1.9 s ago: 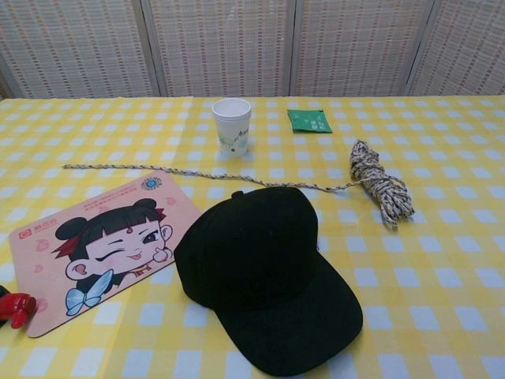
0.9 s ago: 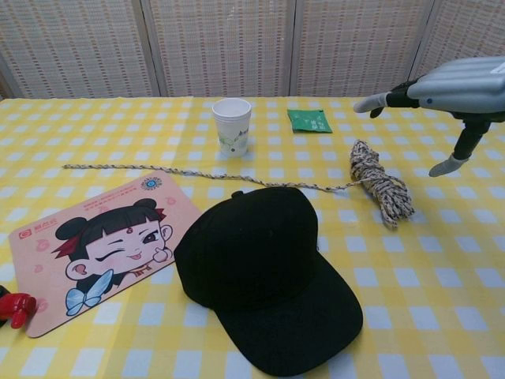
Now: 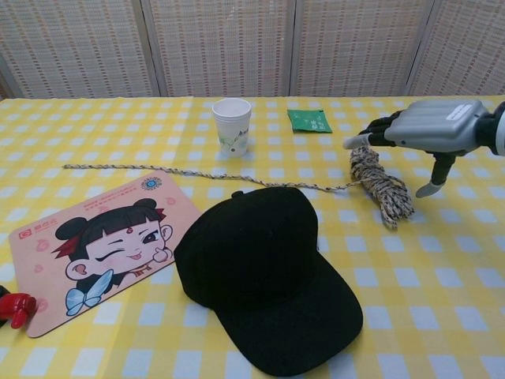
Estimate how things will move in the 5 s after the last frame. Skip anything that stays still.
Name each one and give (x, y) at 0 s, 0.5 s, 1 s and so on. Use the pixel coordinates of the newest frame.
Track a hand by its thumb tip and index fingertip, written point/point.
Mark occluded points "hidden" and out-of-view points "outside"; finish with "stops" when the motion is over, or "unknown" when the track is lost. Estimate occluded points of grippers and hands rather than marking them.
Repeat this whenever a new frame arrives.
speckled rope bundle: (379, 183) (368, 179) (363, 176) (375, 177) (378, 177) (394, 178) (393, 179) (397, 178) (414, 148) (420, 128) (410, 122)
right robot hand: (417, 195)/(345, 145) (386, 201)/(323, 147) (381, 203)/(324, 154) (402, 207)/(352, 166) (391, 191)/(358, 171) (407, 192)/(381, 171) (400, 192)/(378, 173) (397, 192)/(380, 171) (406, 159)/(395, 138) (407, 139)/(401, 116) (396, 132)/(392, 108)
left robot hand: outside outside outside outside outside outside outside outside outside (44, 115)/(61, 90) (78, 131)/(92, 111)

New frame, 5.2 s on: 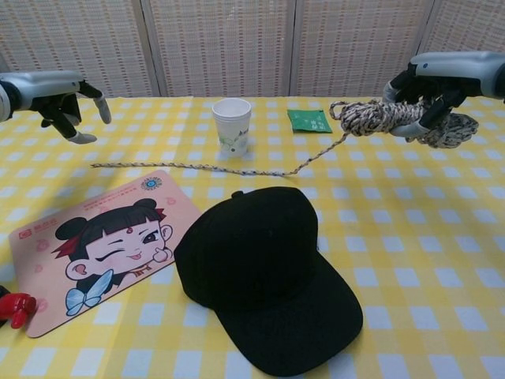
speckled rope bundle: (404, 121) (401, 119) (403, 120) (404, 123) (409, 125) (412, 127) (413, 126) (412, 119) (409, 111) (387, 99) (329, 75)
right robot hand: (391, 132)/(387, 107) (388, 130)/(385, 105) (390, 130)/(387, 105) (391, 133)/(388, 108) (396, 134)/(393, 110) (398, 137)/(396, 112) (399, 136)/(397, 111) (399, 129)/(397, 104) (394, 122)/(394, 96) (373, 110)/(375, 83) (317, 86)/(326, 56)
left robot hand: (95, 139)/(107, 122) (113, 152)/(119, 138) (123, 161)/(125, 151) (129, 166)/(129, 157) (132, 167)/(133, 161) (134, 169)/(133, 164) (132, 168)/(130, 163) (126, 163)/(124, 158) (114, 134)/(110, 129) (78, 78)/(73, 72) (37, 8)/(32, 1)

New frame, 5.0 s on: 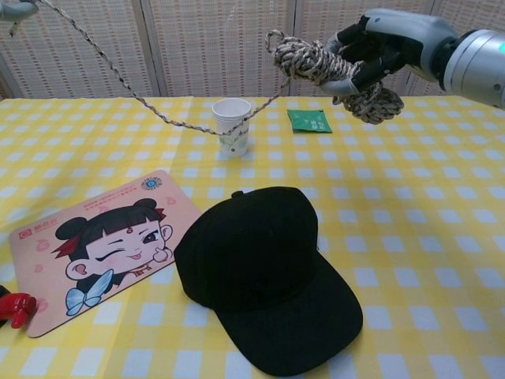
speckled rope bundle: (333, 76) (271, 63) (232, 66) (199, 76) (176, 87) (186, 76) (222, 43) (270, 7) (293, 3) (289, 6) (258, 19)
right robot hand: (321, 87)/(330, 57) (261, 75)/(274, 44) (224, 78)/(237, 47) (192, 89)/(204, 58) (172, 101)/(181, 67) (179, 89)/(191, 50) (207, 52)/(226, 14) (248, 3)/(268, 0) (274, 0)/(290, 0) (274, 6)/(287, 0) (245, 26)/(259, 1)
left robot hand: (37, 8)/(32, 1) outside outside outside outside outside outside (83, 13)/(76, 5) (54, 21)/(45, 13) (54, 10)/(46, 2) outside

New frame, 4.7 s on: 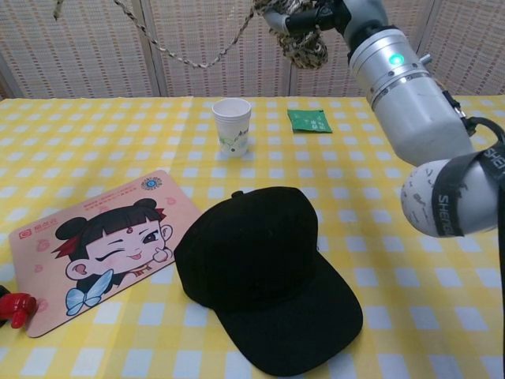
speckled rope bundle: (281, 9) (238, 28) (212, 48) (187, 67) (169, 80) (161, 80) (167, 58) (195, 24) (220, 7) (243, 4) (291, 4)
right robot hand: (264, 13)/(278, 0) (229, 36)/(242, 2) (206, 59)/(218, 24) (184, 80)/(194, 45) (166, 96)/(174, 59) (158, 97)/(164, 56) (164, 74)/(173, 29) (180, 30)/(197, 6) (197, 4)/(218, 0) (221, 0)/(241, 0) (268, 2)/(288, 0)
left robot hand: outside outside outside outside outside outside outside outside (118, 33)/(109, 24) (104, 51)/(96, 44) (61, 60)/(62, 55)

